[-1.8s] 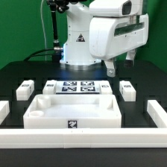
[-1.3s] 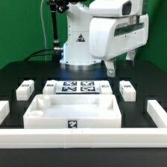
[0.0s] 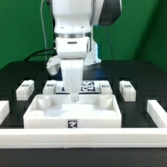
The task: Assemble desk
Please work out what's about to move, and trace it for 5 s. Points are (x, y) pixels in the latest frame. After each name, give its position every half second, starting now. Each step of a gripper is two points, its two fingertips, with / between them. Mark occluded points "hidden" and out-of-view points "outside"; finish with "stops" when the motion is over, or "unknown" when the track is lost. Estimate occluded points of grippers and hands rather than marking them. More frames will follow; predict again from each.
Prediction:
white square tabletop: (73, 112) (73, 112) (73, 112) (76, 113) (89, 115) (108, 117) (110, 117) stops
gripper: (74, 99)/(75, 90) (75, 104)/(76, 95) (75, 101)/(76, 99) (75, 100)/(76, 99) (88, 103)/(88, 102) (108, 107)/(107, 106) (107, 109)/(106, 105) (108, 112)/(105, 102) (108, 112)/(106, 101) (116, 90)/(128, 83) (121, 88)/(141, 83)

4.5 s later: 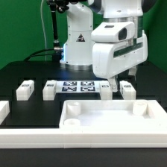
white table leg with tags: (128, 91) (128, 91) (128, 91) (128, 91) (128, 91) (128, 91) (128, 91) (129, 91) (130, 84) (130, 74) (133, 67)
gripper: (116, 90)/(128, 83) (121, 88)/(141, 83) (122, 90)/(147, 86) (129, 86)/(153, 83) (122, 86)/(146, 83) (124, 91)/(148, 89) (124, 94)/(146, 92) (130, 93)/(141, 92) (130, 93)/(140, 92) (128, 68)/(139, 66) (136, 57)/(148, 54)

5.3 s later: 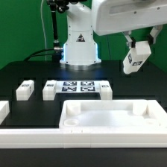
white table leg with tags: (137, 57) (145, 56) (148, 65) (150, 73) (151, 85) (154, 91) (155, 95) (155, 99) stops
gripper: (135, 46)/(148, 43) (140, 43)/(154, 40) (142, 39)/(157, 37) (145, 50)/(159, 48) (147, 61)/(161, 59) (147, 64)/(161, 63) (148, 68)/(162, 66) (148, 73)/(162, 72) (141, 74)/outside (139, 74)/outside (137, 69)/outside

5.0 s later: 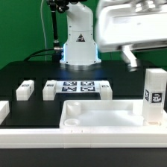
gripper: (137, 69)/outside (139, 71)/outside (146, 71)/outside (139, 82)/outside (138, 83)/outside (146, 82)/(163, 79) (147, 81)/(162, 81) (148, 81)/(158, 82) (142, 82)/outside (139, 83)/outside (146, 85)/outside

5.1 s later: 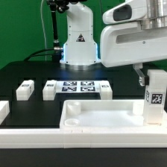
gripper: (146, 85)/outside (147, 83)/(162, 84) (153, 83)/(162, 85) (139, 85)/outside (134, 87)/outside (140, 85)/(166, 81) (147, 82)/(162, 82) (155, 81)/(165, 84) (147, 81)/outside (142, 83)/outside (141, 85)/(166, 80)

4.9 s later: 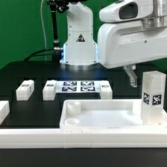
white square tabletop: (110, 117) (110, 117) (110, 117) (110, 117) (110, 117) (110, 117) (110, 117) (109, 117) (101, 108) (98, 105) (98, 106)
white table leg with tags: (153, 101) (152, 101) (154, 101) (154, 101) (153, 101) (153, 101) (153, 101) (152, 101) (132, 99) (128, 98) (131, 99)
gripper: (139, 85)/outside (146, 83)/(161, 81) (151, 81)/(163, 83) (155, 81)/(162, 84) (149, 80)/outside (144, 83)/outside (142, 86)/outside (147, 85)/(163, 85) (126, 81)/(139, 85) (126, 79)/(137, 84) (131, 82)/(145, 86)

